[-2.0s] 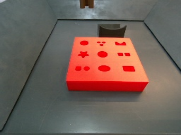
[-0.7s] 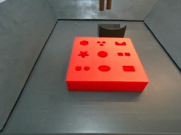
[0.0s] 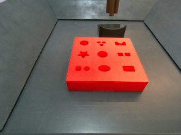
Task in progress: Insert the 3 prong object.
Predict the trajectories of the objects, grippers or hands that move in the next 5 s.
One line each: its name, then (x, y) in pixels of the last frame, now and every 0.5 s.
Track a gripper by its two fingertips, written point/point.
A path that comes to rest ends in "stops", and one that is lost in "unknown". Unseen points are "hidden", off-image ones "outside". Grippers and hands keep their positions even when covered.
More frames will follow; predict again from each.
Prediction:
brown three-prong object: (112, 6) (109, 9) (109, 11) (107, 12) (108, 9) (111, 8) (115, 8) (121, 9) (123, 10) (123, 10) (124, 10)
gripper: outside outside outside/(109, 2) (112, 3)/(103, 6) outside/(103, 1) outside outside (129, 3)/(118, 1) (128, 4)/(119, 1) (127, 4)/(121, 1) (125, 4)/(123, 1)

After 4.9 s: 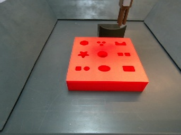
brown three-prong object: (124, 10) (125, 10) (124, 10) (121, 13) (119, 16) (119, 17) (120, 18) (120, 19) (117, 20) (113, 22) (109, 23)
gripper: (125, 4)/(123, 1) (123, 4)/(125, 1) (120, 5)/(126, 2) (117, 7)/(126, 5) (115, 12)/(125, 11) (114, 12)/(125, 12) (116, 12)/(127, 12) (115, 15)/(126, 15) (111, 15)/(122, 16) (105, 9)/(116, 9) (104, 19)/(114, 19)

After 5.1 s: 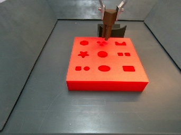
brown three-prong object: (109, 23) (108, 25) (105, 26) (105, 26) (104, 31) (104, 37) (104, 38) (104, 38) stops
red block with shaped holes: (106, 63) (106, 63) (106, 63) (106, 63) (106, 63) (108, 62) (109, 62) (109, 62) (110, 62) stops
gripper: (104, 19)/(114, 19) (103, 21)/(113, 21) (100, 22)/(111, 23) (100, 23)/(111, 23) (99, 28)/(109, 29) (99, 36)/(109, 37) (100, 37)/(109, 38) stops

